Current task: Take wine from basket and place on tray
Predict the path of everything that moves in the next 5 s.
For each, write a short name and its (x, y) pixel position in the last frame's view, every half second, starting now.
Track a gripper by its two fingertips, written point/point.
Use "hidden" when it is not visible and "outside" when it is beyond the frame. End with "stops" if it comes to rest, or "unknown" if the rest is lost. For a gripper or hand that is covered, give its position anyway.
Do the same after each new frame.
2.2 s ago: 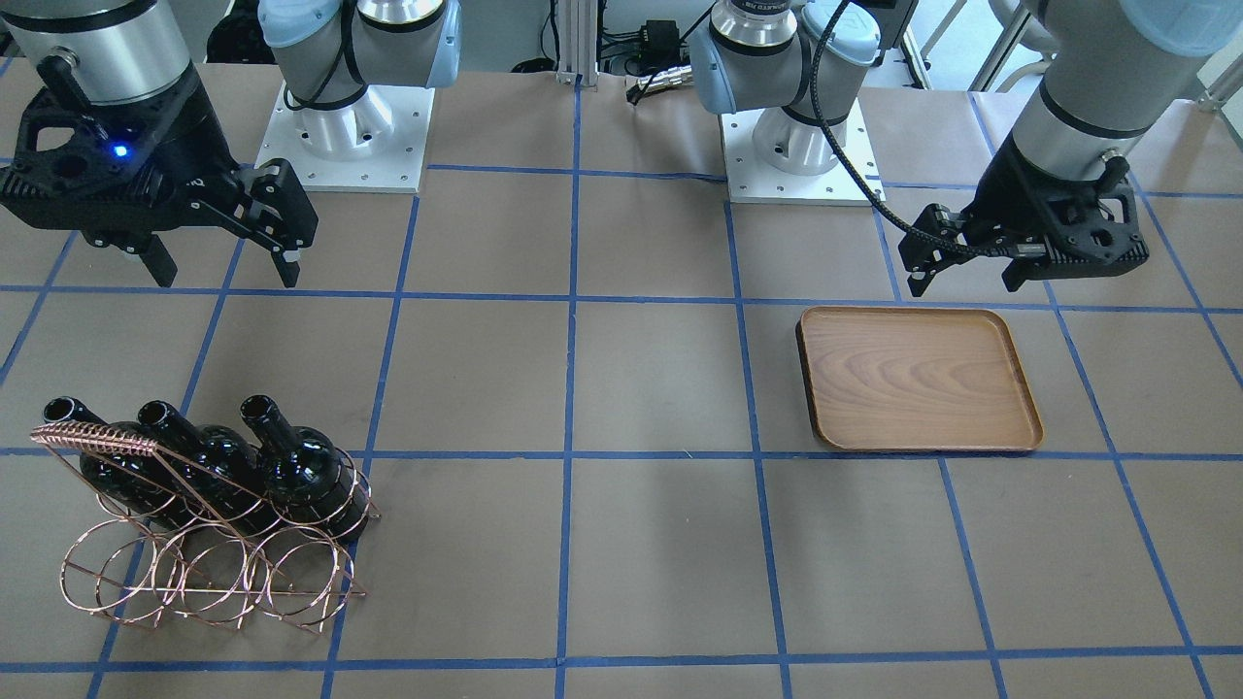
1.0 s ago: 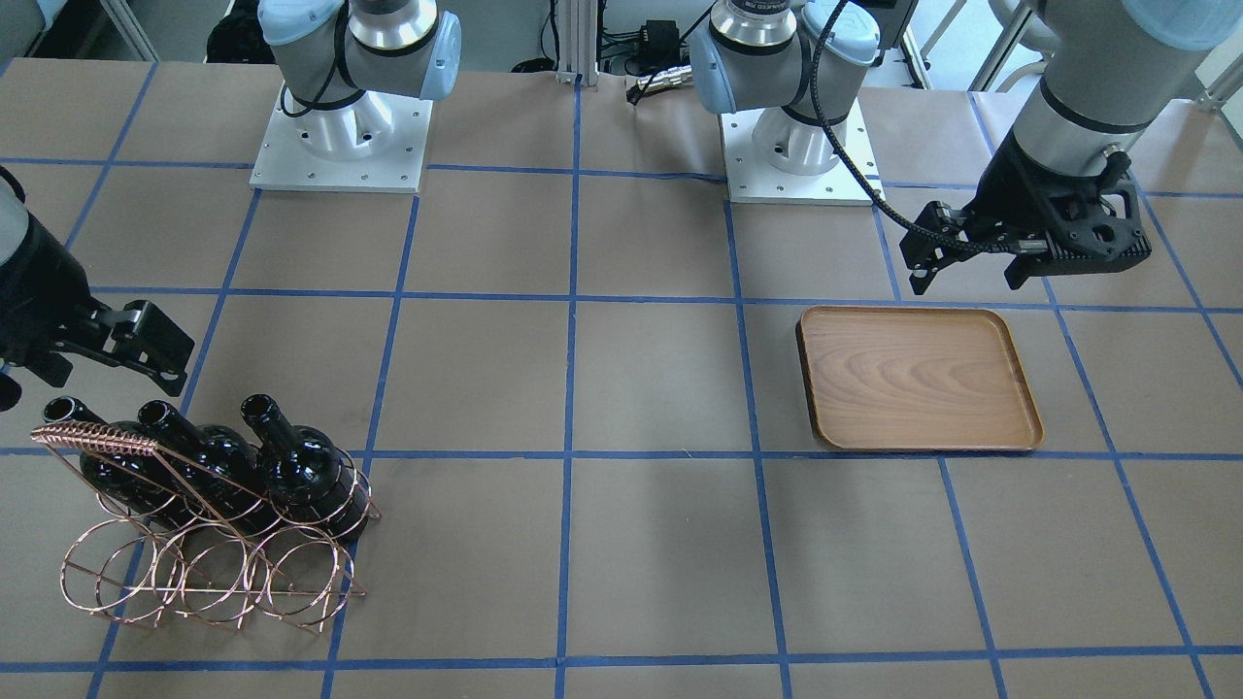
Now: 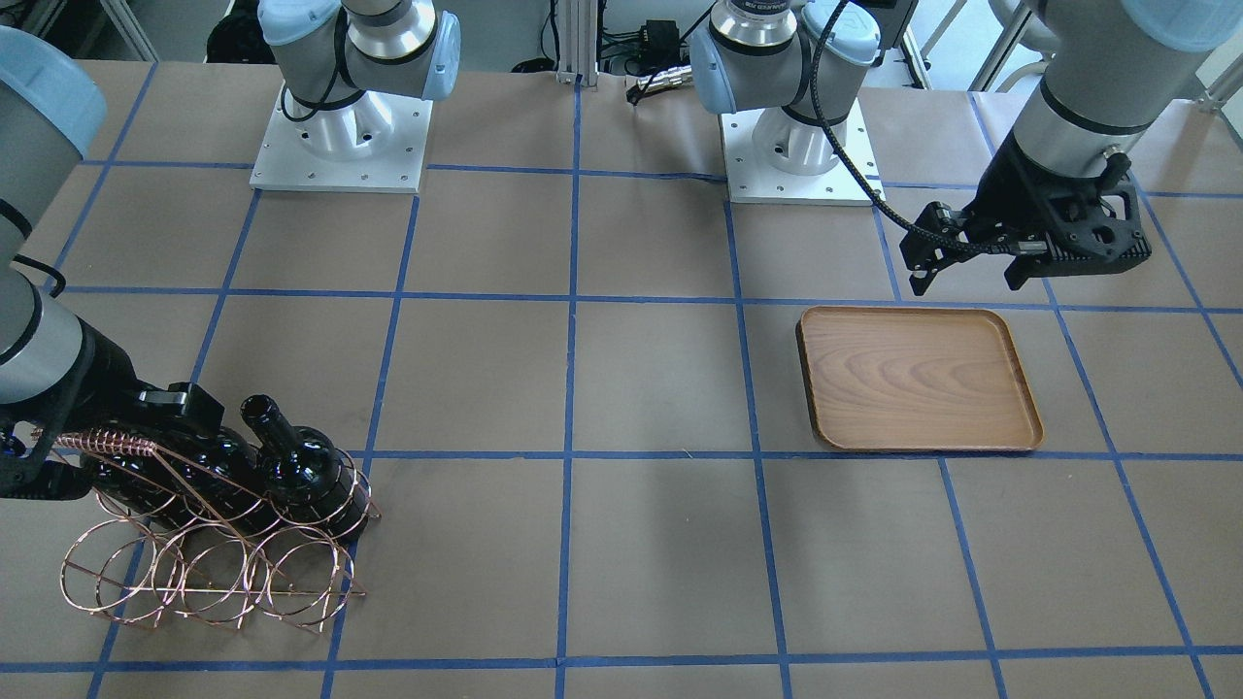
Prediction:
dark wine bottle: (218, 468) (218, 468) (218, 450) (218, 395) (219, 340) (252, 295) (396, 287) (525, 291) (620, 295) (672, 296) (715, 297)
robot's left gripper: (1006, 285)/(919, 290) (1007, 284)/(919, 290) (1009, 282)/(921, 288) (1008, 283)/(920, 289) (1006, 285)/(918, 291) (1007, 282)/(919, 288) (1001, 294)/(915, 299) (1000, 302)/(914, 308) (999, 311)/(912, 316) (1009, 332)/(920, 337) (991, 337)/(904, 342)
robot's right gripper: (208, 441)/(124, 436) (205, 439)/(150, 436) (184, 431)/(149, 429) (155, 399)/(118, 396) (121, 335)/(79, 333) (206, 223)/(166, 222) (376, 233)/(342, 230) (555, 262)/(525, 257) (648, 247)/(620, 242) (709, 245)/(682, 241) (731, 246)/(704, 243)

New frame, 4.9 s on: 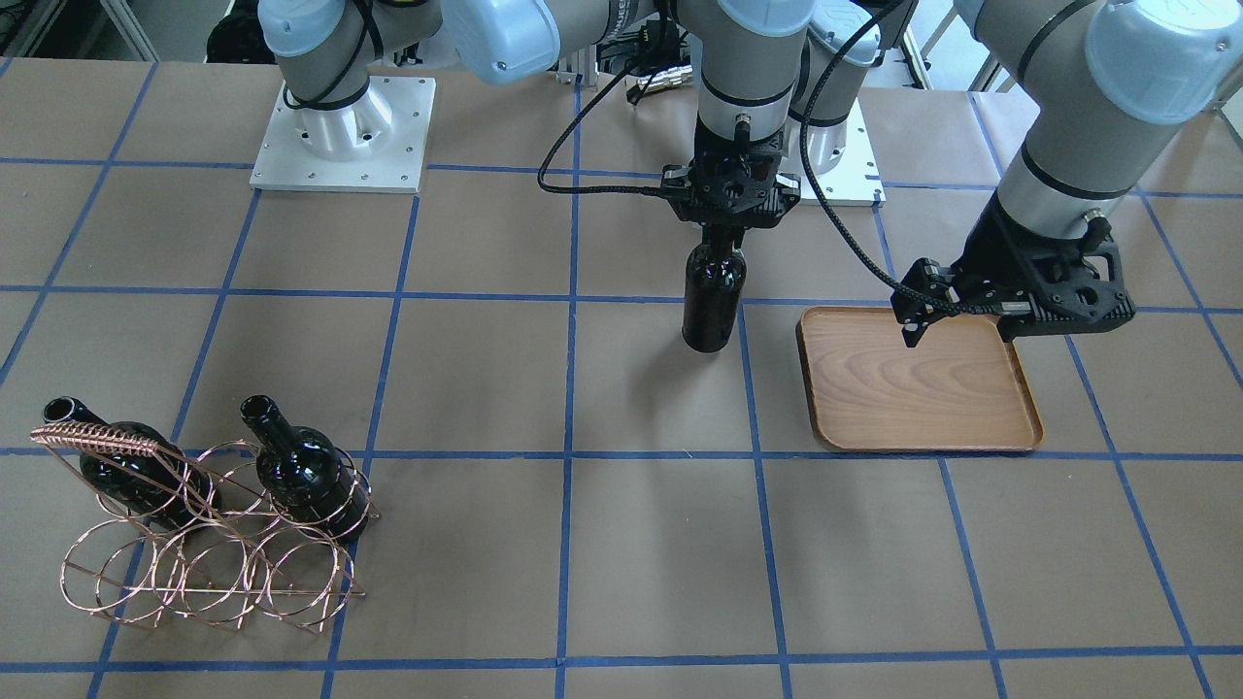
robot's left gripper: (997, 337)/(909, 342) (980, 340)/(891, 345) (988, 343)/(898, 350) (988, 339)/(900, 352) (974, 345)/(887, 359) (873, 346)/(787, 354) (868, 316)/(779, 322) (856, 295)/(769, 298) (842, 268)/(757, 270) (810, 244)/(729, 243) (792, 253)/(713, 248)
robot's right gripper: (730, 246)/(703, 243) (742, 243)/(692, 238) (702, 214)/(619, 210) (563, 208)/(468, 215) (419, 204)/(316, 207) (376, 191)/(271, 187) (376, 208)/(268, 204) (400, 223)/(294, 223) stops

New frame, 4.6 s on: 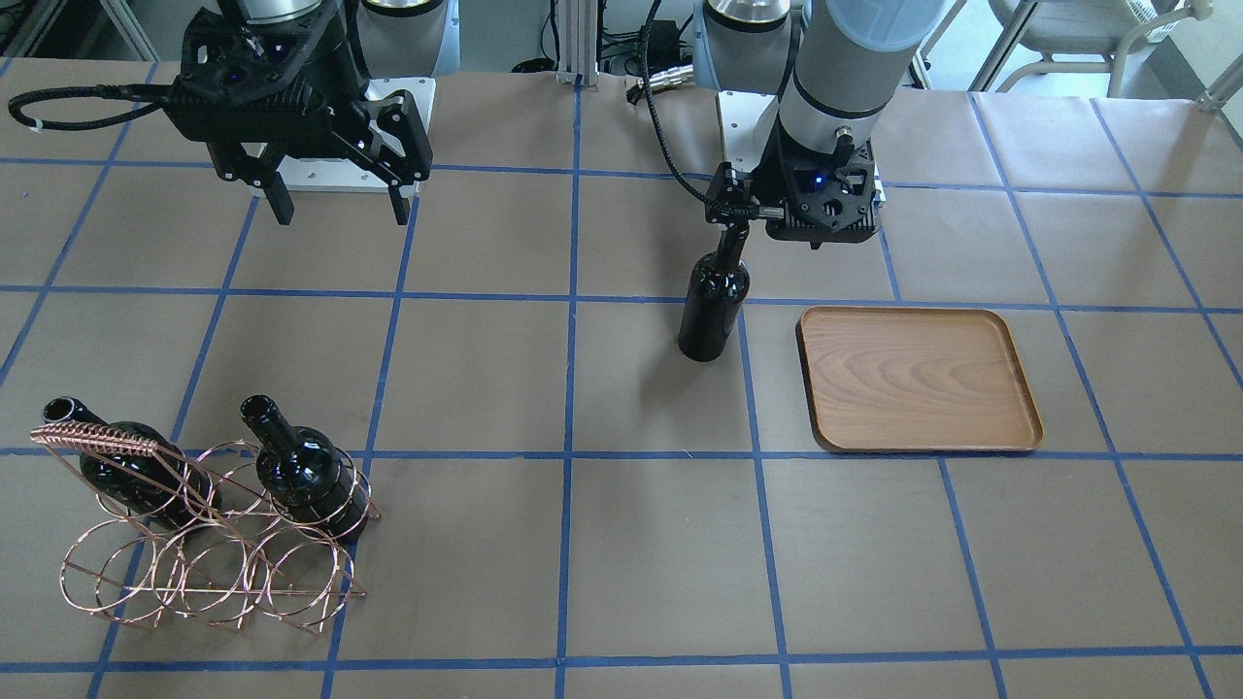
robot's left gripper: (808, 244)/(728, 242) (786, 255)/(708, 249) (767, 265)/(697, 259) (762, 270)/(704, 265) (764, 270)/(706, 265) (755, 271)/(713, 267) (753, 265)/(719, 262) (770, 255)/(705, 250) (758, 252)/(713, 248) (755, 263)/(714, 259) (733, 255)/(733, 255)
robot's right gripper: (398, 225)/(292, 224) (392, 226)/(285, 224) (390, 228)/(283, 227) (372, 233)/(264, 230) (327, 234)/(220, 225) (329, 225)/(222, 216) stops

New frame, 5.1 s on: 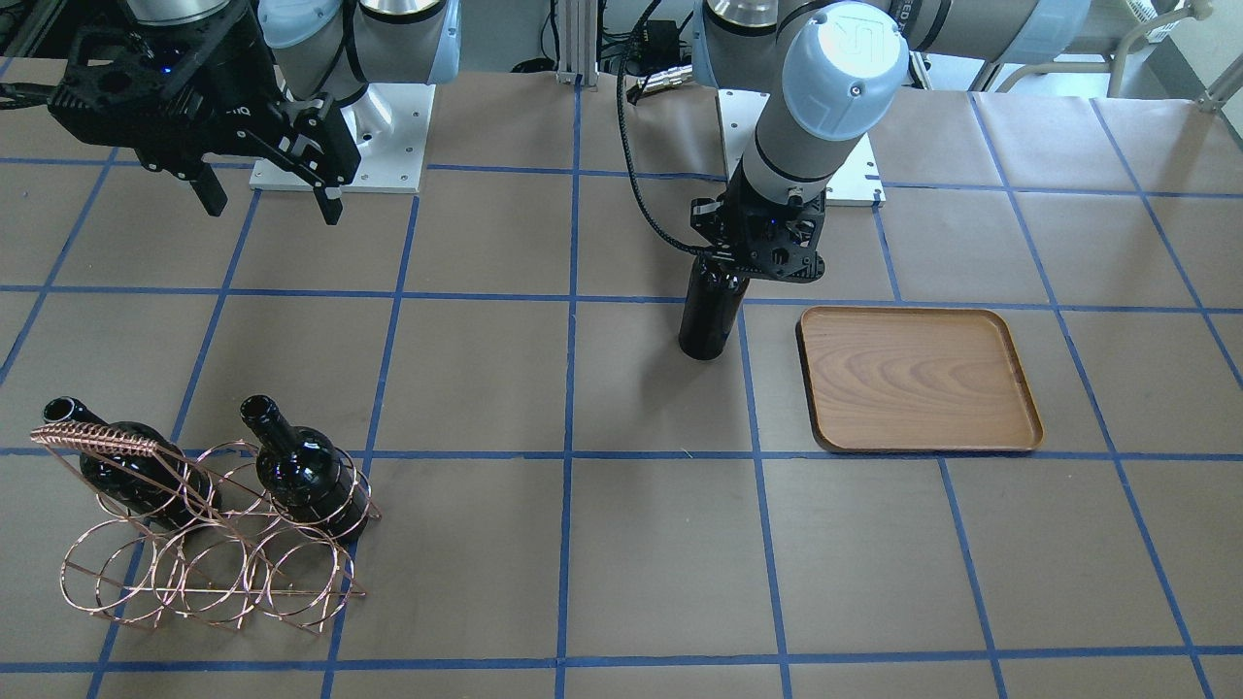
dark wine bottle: (715, 297) (715, 297) (715, 297) (715, 297) (715, 297) (713, 299) (734, 297) (835, 308) (919, 316) (951, 325) (957, 336)
robot's left gripper: (733, 255)/(733, 255) (748, 263)/(714, 259) (770, 254)/(696, 247) (767, 248)/(696, 241) (752, 250)/(712, 246) (744, 252)/(718, 250) (758, 248)/(731, 245) (879, 243)/(850, 241) (992, 255)/(964, 251) (1024, 283)/(997, 278) (1025, 299)/(998, 295)

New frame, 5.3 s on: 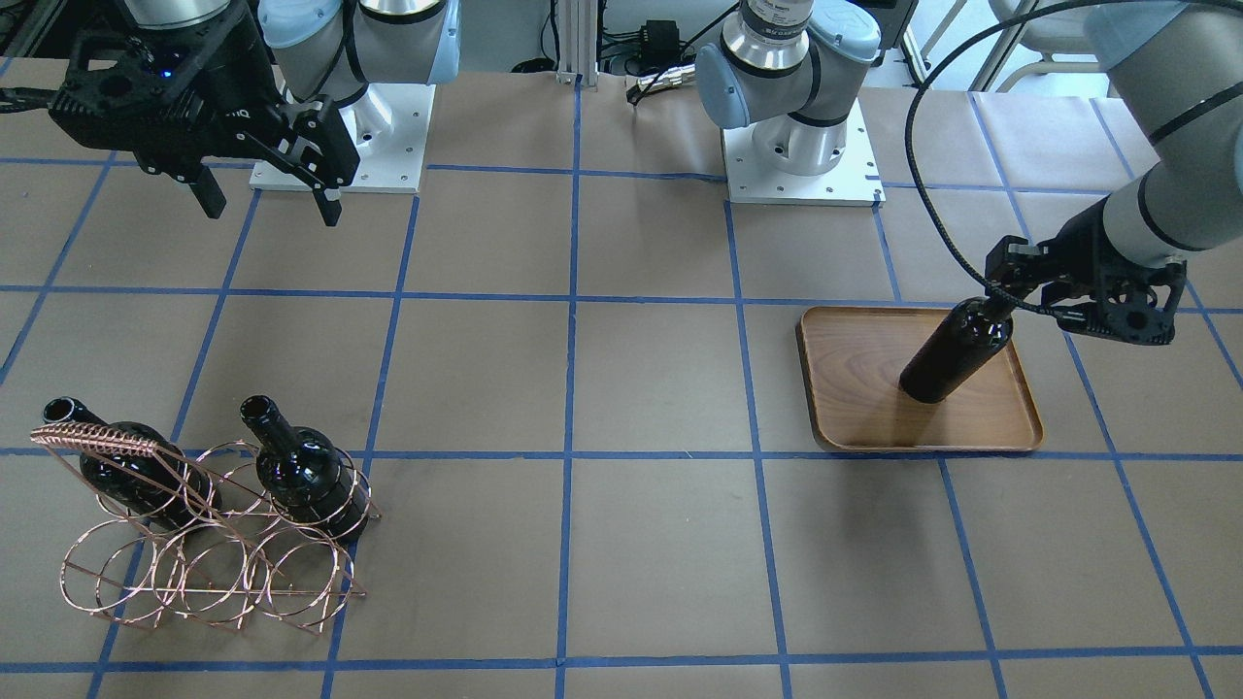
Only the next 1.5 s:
robot's left gripper: (1053, 290)/(993, 280) (1066, 256)/(976, 247) (963, 252)/(868, 243) (872, 213)/(777, 205)

